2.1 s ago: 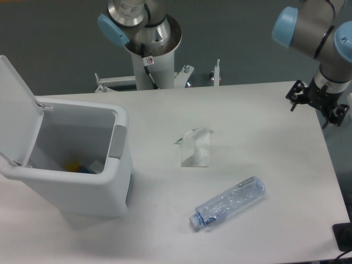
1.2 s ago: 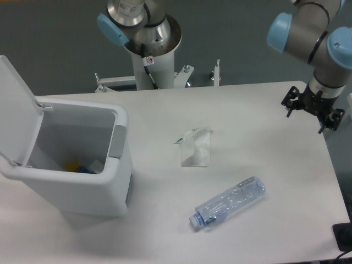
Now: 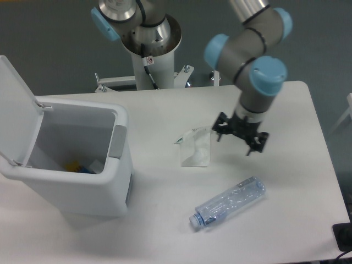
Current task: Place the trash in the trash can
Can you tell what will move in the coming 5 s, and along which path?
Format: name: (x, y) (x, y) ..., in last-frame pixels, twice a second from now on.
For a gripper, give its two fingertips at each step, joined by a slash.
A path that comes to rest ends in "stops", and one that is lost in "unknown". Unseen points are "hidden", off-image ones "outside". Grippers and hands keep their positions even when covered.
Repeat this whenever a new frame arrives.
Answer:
white plastic wrapper: (195, 147) (195, 147) (199, 150) (209, 156) (214, 161) (199, 152) (125, 140) (93, 154) (91, 163) stops
gripper: (247, 154)/(219, 140) (209, 150)/(185, 135) (192, 148)/(187, 145) (198, 149)/(198, 149) (207, 151)/(207, 151) (189, 142)/(189, 142) (105, 127)/(105, 127) (89, 130)/(53, 112) (110, 146)/(68, 127) (207, 184)/(165, 172) (225, 190)/(190, 175)

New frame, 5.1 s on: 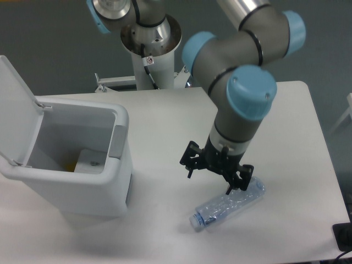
clear plastic bottle: (229, 202) (229, 202) (229, 202) (229, 202) (229, 202) (230, 199) (231, 196) (232, 196) (215, 188) (183, 174) (139, 151)
gripper: (227, 191)/(192, 175) (225, 197)/(196, 177) (218, 202)/(193, 181) (216, 217)/(192, 196) (221, 223)/(197, 203) (216, 225)/(192, 208) (211, 220)/(199, 212) (215, 219)/(202, 210) (210, 228)/(192, 220) (192, 206)/(170, 193) (137, 157)/(114, 136)

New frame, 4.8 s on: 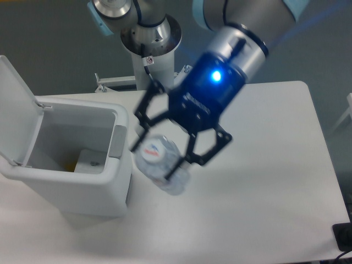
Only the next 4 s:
clear plastic bottle: (162, 164) (97, 130) (66, 126) (89, 163) (85, 163) (82, 162) stops
gripper: (158, 174)/(135, 156) (77, 127)/(56, 105) (41, 116)/(18, 86) (56, 126)/(23, 83) (116, 137)/(78, 98) (208, 160)/(167, 133) (277, 163)/(237, 152) (299, 155)/(262, 146) (310, 145)/(277, 130)

